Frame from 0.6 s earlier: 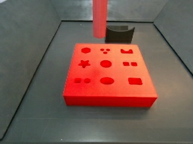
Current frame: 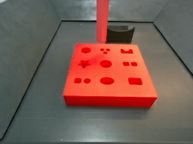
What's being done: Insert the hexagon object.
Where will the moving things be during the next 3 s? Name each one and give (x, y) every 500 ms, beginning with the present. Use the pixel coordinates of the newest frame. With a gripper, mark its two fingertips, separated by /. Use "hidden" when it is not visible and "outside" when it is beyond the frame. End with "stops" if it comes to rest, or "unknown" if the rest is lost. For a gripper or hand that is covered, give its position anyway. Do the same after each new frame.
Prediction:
red hexagonal peg: (102, 15) (93, 19) (88, 22) (83, 25) (83, 30) (84, 35) (84, 38)
robot gripper: outside (86, 2)/(98, 2) (80, 8)/(93, 8) (75, 13)/(88, 13) (75, 20)/(88, 20) (76, 26)/(89, 26) (77, 30)/(89, 30)

